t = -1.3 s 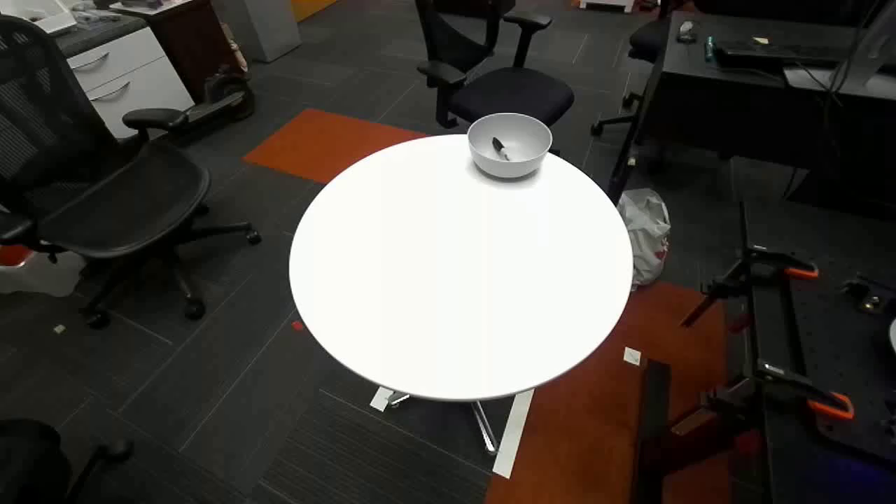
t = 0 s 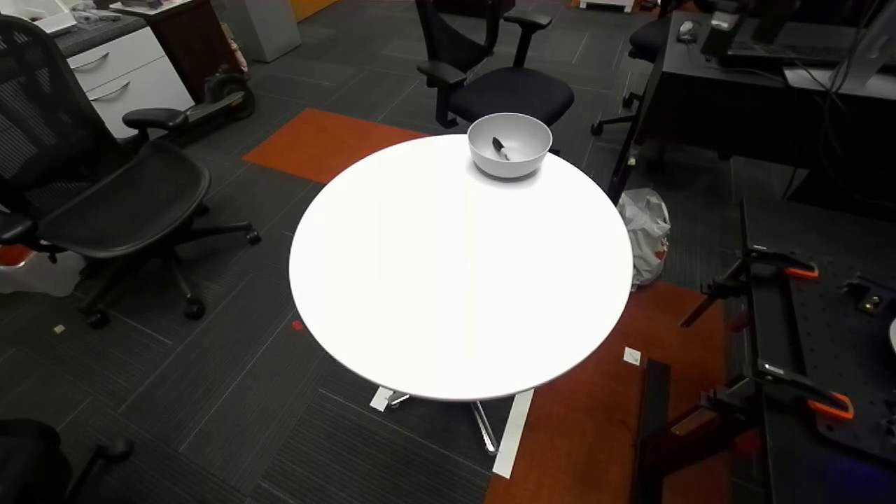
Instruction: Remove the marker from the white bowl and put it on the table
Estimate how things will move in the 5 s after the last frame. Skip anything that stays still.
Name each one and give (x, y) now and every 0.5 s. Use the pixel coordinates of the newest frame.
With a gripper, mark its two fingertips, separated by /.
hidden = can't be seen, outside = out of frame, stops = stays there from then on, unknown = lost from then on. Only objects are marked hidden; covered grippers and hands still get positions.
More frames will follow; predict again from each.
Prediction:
gray marker with black cap: (505, 154) (505, 154) (505, 154) (505, 154) (505, 154) (505, 154) (505, 154) (505, 154) (505, 154) (506, 151) (507, 127)
gripper: (757, 39)/(713, 53) (640, 56)/(586, 65) (591, 81)/(541, 91) (558, 103)/(513, 113) (546, 116)/(504, 127) (539, 124)/(499, 135) (531, 131)/(491, 140) (527, 136)/(488, 144) (524, 148)/(493, 156) (509, 151)/(500, 153) (506, 127)/(500, 129)

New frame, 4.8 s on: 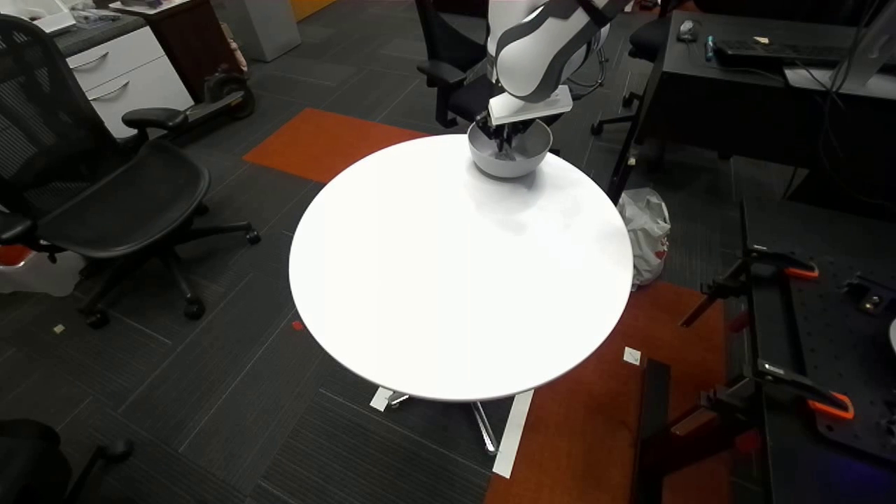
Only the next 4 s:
gray marker with black cap: (507, 150) (508, 99) (511, 133) (516, 231) (512, 276) (505, 294) (492, 318) (480, 343) (480, 343)
gripper: (508, 147)/(502, 148) (506, 90)/(499, 91) (498, 123)/(491, 126) (495, 223)/(488, 228) (489, 264)/(483, 271) (484, 286)/(479, 293) (482, 283)/(468, 304) (490, 264)/(460, 310) unknown

